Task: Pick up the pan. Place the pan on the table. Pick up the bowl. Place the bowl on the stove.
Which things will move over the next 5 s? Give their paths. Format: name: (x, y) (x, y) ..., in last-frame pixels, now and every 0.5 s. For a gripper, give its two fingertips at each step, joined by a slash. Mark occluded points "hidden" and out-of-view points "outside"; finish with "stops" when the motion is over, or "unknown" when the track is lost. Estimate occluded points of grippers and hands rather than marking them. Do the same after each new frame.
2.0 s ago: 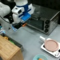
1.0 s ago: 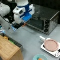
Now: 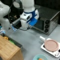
gripper: (29, 29)/(34, 24) (31, 31)/(36, 26) (33, 33)/(38, 29) (37, 35)/(42, 31) (39, 37)/(44, 32) (40, 38)/(44, 33) (40, 39)/(45, 34) (40, 41)/(44, 36) (39, 42)/(44, 37) (39, 42)/(43, 37) (38, 42)/(43, 37)

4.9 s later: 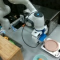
pink pan with white handle: (51, 45) (51, 45) (51, 45) (51, 45) (50, 46) (50, 45) (50, 44) (50, 44) (48, 43) (44, 41) (38, 40)
gripper: (38, 42)/(43, 37) (38, 42)/(43, 37) (39, 42)/(43, 37) (39, 41)/(43, 38) (40, 40)/(42, 39) (40, 40)/(42, 39) (41, 39)/(42, 38) (40, 38)/(41, 37) (38, 37)/(39, 36) (34, 36)/(35, 35) (29, 35)/(30, 33)

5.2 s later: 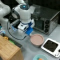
pink pan with white handle: (36, 39) (35, 39) (34, 40) (34, 41) (34, 42) (33, 42) (33, 42) (33, 43) stops
gripper: (27, 34)/(28, 33) (26, 34)/(27, 33) (25, 35)/(27, 34) (25, 36)/(26, 35) (25, 37)/(26, 36) (25, 37)/(26, 36) (25, 37)/(26, 36) (25, 38)/(26, 37) (24, 39)/(27, 36) (24, 39)/(28, 35) (24, 38)/(29, 34)

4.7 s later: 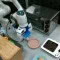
gripper: (24, 39)/(29, 34) (24, 37)/(28, 33) (24, 36)/(29, 32) (25, 36)/(30, 31) (25, 36)/(30, 31) (25, 36)/(30, 31) (25, 36)/(30, 31) (25, 37)/(30, 32) (27, 38)/(33, 33) (28, 38)/(33, 33) (28, 36)/(33, 31)

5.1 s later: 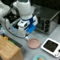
gripper: (28, 35)/(33, 30) (28, 34)/(34, 28) (28, 34)/(34, 28) (29, 33)/(35, 28) (30, 36)/(36, 30) (29, 41)/(35, 35) (28, 46)/(34, 39) (27, 51)/(33, 44) (29, 55)/(35, 48) outside/(37, 52) outside/(37, 56)

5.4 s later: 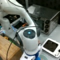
light teal bowl: (40, 59) (40, 59) (40, 59) (40, 59) (40, 59) (40, 59) (40, 59) (40, 59) (40, 59) (39, 58) (39, 57)
orange toy carrot: (40, 59) (40, 59) hidden hidden hidden hidden hidden hidden (42, 59) (41, 58) (41, 57)
gripper: outside/(37, 59) outside outside outside outside outside outside outside outside outside outside

